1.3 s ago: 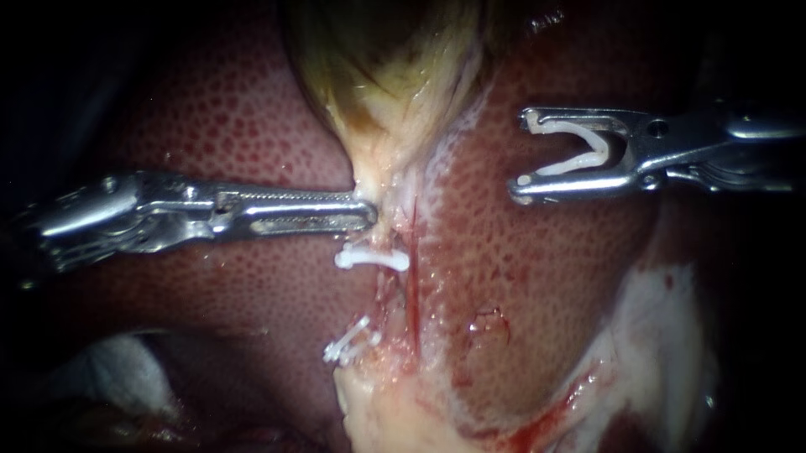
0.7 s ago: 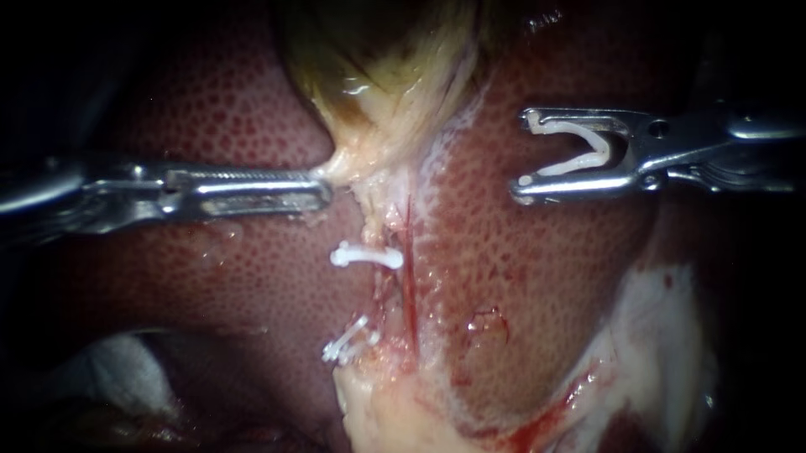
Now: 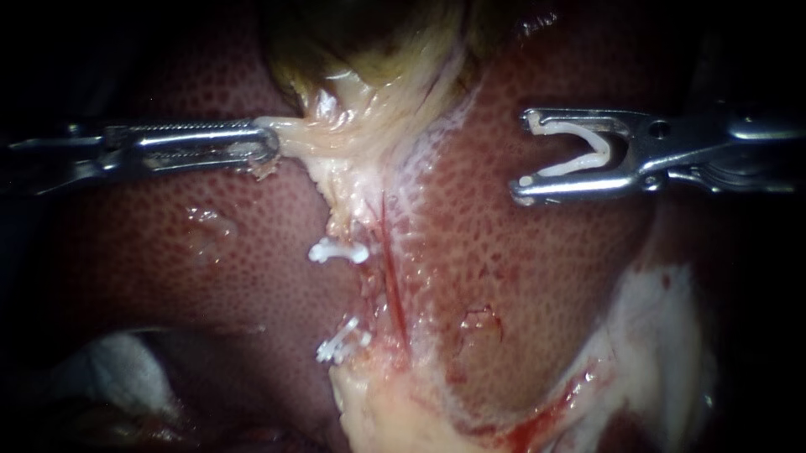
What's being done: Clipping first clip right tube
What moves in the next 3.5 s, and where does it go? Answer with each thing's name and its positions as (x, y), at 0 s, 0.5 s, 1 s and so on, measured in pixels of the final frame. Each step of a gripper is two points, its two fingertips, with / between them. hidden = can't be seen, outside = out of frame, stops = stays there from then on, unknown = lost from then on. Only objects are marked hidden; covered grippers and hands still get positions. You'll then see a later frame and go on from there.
white surgical clip: (570, 148) (539, 186) (461, 268) (432, 291) (403, 315) (392, 338) stops
right gripper: (525, 118)/(513, 191) (497, 157)/(485, 228) (427, 242)/(414, 305) (402, 268)/(389, 325) (377, 294)/(364, 345) (366, 322)/(355, 367) (365, 331)/(356, 361) (364, 335)/(360, 349)

